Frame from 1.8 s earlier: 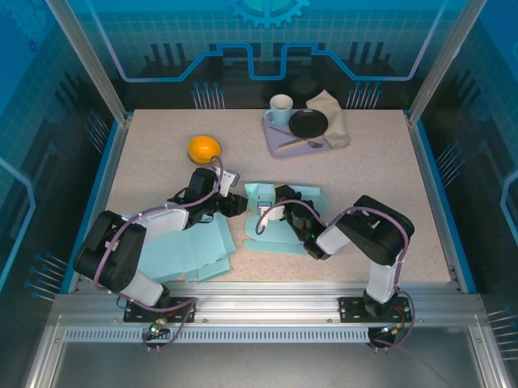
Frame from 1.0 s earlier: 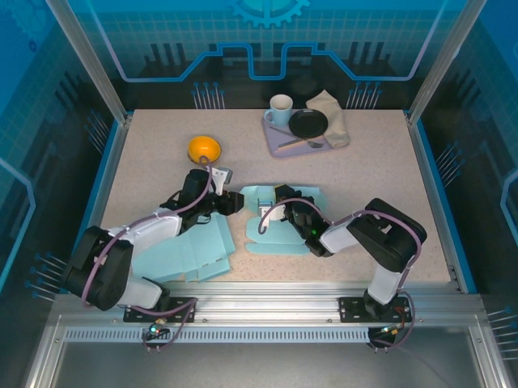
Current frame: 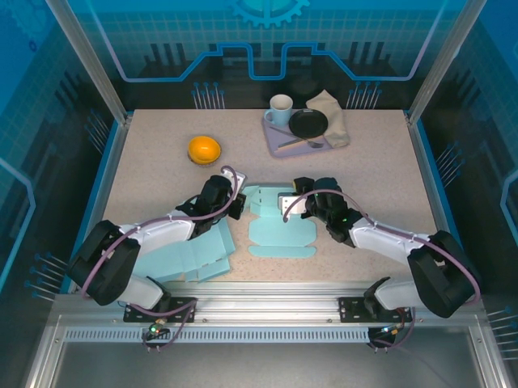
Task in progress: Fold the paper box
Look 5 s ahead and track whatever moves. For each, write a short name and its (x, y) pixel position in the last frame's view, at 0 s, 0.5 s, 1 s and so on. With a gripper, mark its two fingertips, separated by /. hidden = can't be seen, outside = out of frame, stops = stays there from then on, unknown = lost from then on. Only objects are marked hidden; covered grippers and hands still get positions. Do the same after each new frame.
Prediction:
light blue paper box: (282, 218) (280, 217) (278, 217) (278, 208) (275, 209) stops
robot's left gripper: (241, 196)/(242, 196) (241, 196)/(242, 196) (238, 194)/(241, 195) (212, 174)/(222, 175) (219, 177)/(228, 178) (225, 182)/(233, 183) (235, 188)/(242, 189) (239, 186)/(247, 189) (253, 193)/(258, 195) (247, 191)/(259, 197) (247, 190)/(260, 196)
robot's right gripper: (294, 193)/(294, 182) (296, 191)/(296, 187) (291, 187)/(291, 187) (295, 178)/(295, 178) (290, 182)/(290, 182) stops

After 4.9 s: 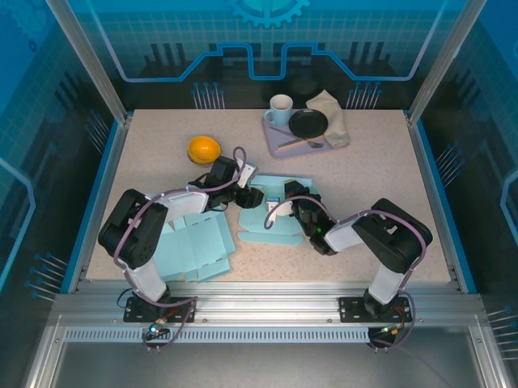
light blue paper box: (274, 209) (272, 209) (270, 209) (268, 209) (266, 209) (270, 205) (270, 211) (268, 207) (266, 204) stops
robot's left gripper: (248, 190)/(261, 196) (247, 188)/(259, 194) (244, 184)/(252, 188) (245, 186)/(248, 186) (240, 186)/(250, 188) (229, 189)/(248, 192) (228, 193)/(247, 197) (230, 185)/(248, 188) (235, 173)/(247, 173) (240, 178)/(246, 178) (228, 179)/(240, 179)
robot's right gripper: (287, 182)/(287, 182) (284, 184)/(284, 184) (284, 185)/(284, 185) (284, 184)/(284, 184) (285, 184)/(285, 184) (289, 180)/(289, 180) (289, 185)/(289, 185) (284, 181)/(284, 181) (277, 178)/(277, 178) stops

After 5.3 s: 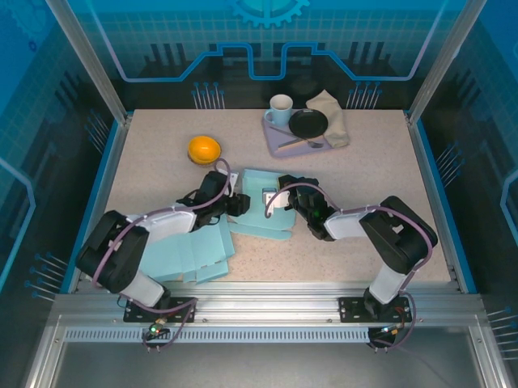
light blue paper box: (265, 203) (262, 206) (261, 205) (261, 208) stops
robot's left gripper: (234, 197)/(246, 200) (242, 185)/(244, 186) (238, 184)/(240, 185) (236, 188)/(238, 188) (236, 191)/(238, 191) (233, 193)/(235, 193) (234, 194)/(236, 194) (234, 193)/(236, 193) (241, 195)/(243, 195) (238, 192)/(240, 192) (238, 193)/(240, 193)
robot's right gripper: (279, 178)/(279, 178) (277, 181)/(277, 179) (279, 181)/(284, 166) (287, 149)/(301, 143) (279, 181)/(292, 181) (276, 187)/(292, 189) (280, 184)/(295, 187) (284, 181)/(299, 186) (291, 184)/(307, 186) (292, 181)/(309, 183) (283, 189)/(297, 195)

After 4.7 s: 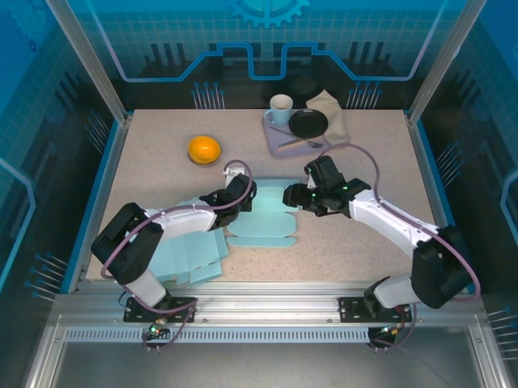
robot's right gripper: (287, 199)/(303, 203) (286, 183)/(299, 190) (294, 182)/(302, 185) (292, 186)/(300, 189) (280, 187)/(287, 191) (274, 179)/(278, 183) (272, 178)/(276, 182) (284, 194)/(291, 196) (292, 197)/(301, 199) (293, 196)/(303, 199) (291, 192)/(297, 194)

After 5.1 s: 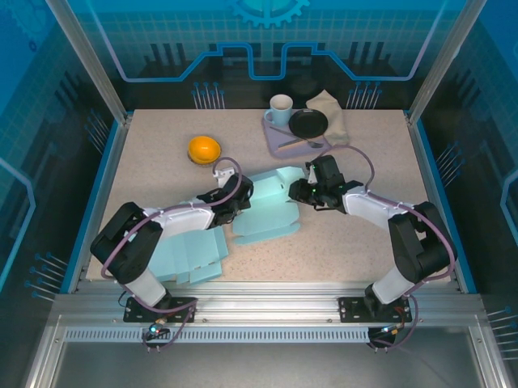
robot's right gripper: (291, 192)/(296, 194) (283, 185)/(290, 186) (296, 190)/(306, 191) (296, 196)/(306, 198) (293, 199)/(301, 201) (275, 197)/(283, 197) (277, 192)/(285, 191) (317, 174)/(327, 165) (311, 200)/(314, 188) (300, 205)/(303, 193) (287, 205)/(291, 194)

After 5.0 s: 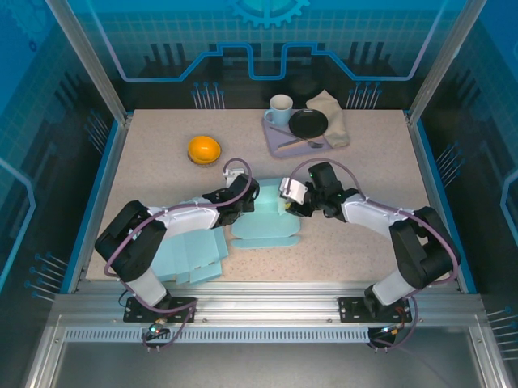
light blue paper box: (265, 213) (267, 209) (269, 206) (274, 202) (281, 202) (281, 200) (281, 198) (284, 196) (289, 196) (278, 205) (274, 208)
robot's left gripper: (240, 196)/(242, 196) (240, 194)/(242, 193) (240, 193)/(242, 193) (242, 191)/(244, 190) (248, 193)/(249, 192) (247, 194)/(249, 193) (247, 192)/(248, 192) (251, 189)/(253, 189) (257, 189)/(259, 188) (247, 195)/(249, 195) (245, 195)/(247, 195)
robot's right gripper: (287, 205)/(291, 194) (284, 196)/(290, 185) (280, 191)/(287, 182) (287, 180)/(295, 176) (295, 182)/(303, 181) (293, 182)/(304, 178) (290, 180)/(301, 175) (296, 174)/(302, 172) (302, 175)/(315, 173) (294, 173)/(311, 168) (316, 177)/(332, 173)

